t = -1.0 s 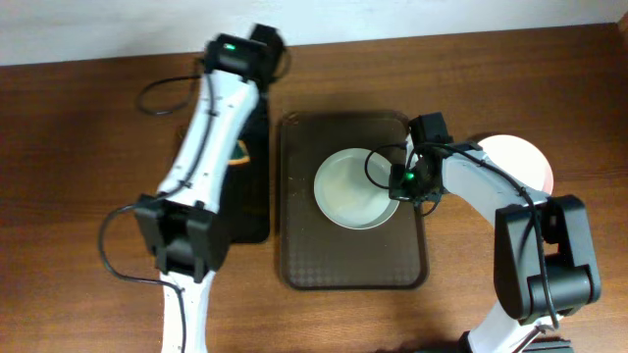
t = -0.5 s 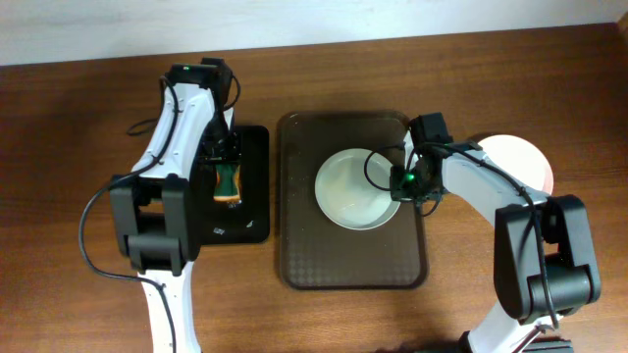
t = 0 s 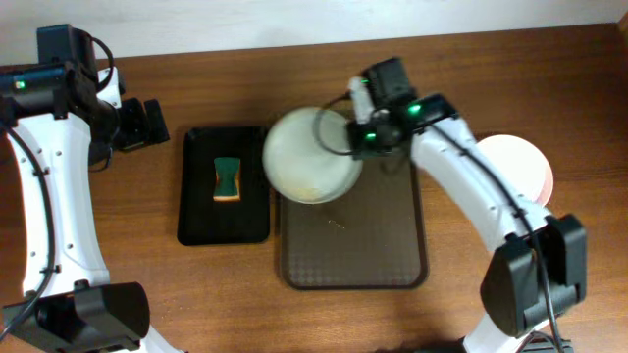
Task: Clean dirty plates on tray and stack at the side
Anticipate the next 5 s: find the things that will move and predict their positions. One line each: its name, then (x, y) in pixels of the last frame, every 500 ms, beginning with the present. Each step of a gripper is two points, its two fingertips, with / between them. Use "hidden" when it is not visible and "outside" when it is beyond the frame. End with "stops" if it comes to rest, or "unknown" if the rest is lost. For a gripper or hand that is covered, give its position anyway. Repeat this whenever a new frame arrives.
pale green-white plate: (312, 155) (274, 144) (235, 134) (280, 119) (441, 144) (497, 167) (508, 176) stops
robot's left gripper: (111, 152)/(165, 135) (111, 152)/(165, 135) (111, 152)/(165, 135) (111, 153)/(165, 135) (112, 152)/(165, 135) (112, 152)/(165, 135) (112, 152)/(165, 135) (112, 153)/(165, 135) (112, 153)/(165, 135) (112, 153)/(165, 135) (78, 145)/(154, 132)
robot's right gripper: (354, 141)/(354, 141) (267, 129)/(268, 128) (265, 123)/(266, 122) (295, 131)/(295, 131) (507, 159)/(507, 159) (541, 181)/(556, 202) (421, 160)/(465, 153) (462, 202)/(526, 191) (442, 207)/(497, 199) (438, 212)/(491, 204) (438, 212)/(491, 204)

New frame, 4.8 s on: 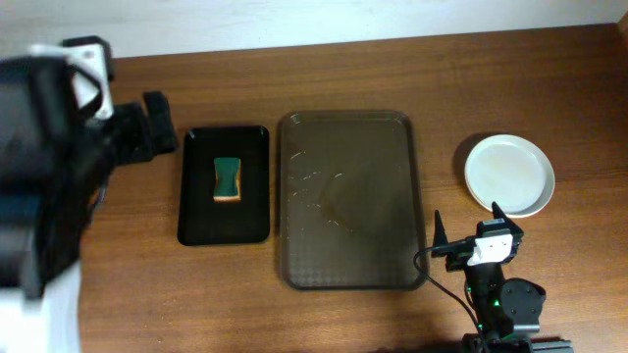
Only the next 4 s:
robot's left gripper: (86, 110)/(160, 100) (103, 224)/(162, 207) (137, 242)/(185, 226) stops

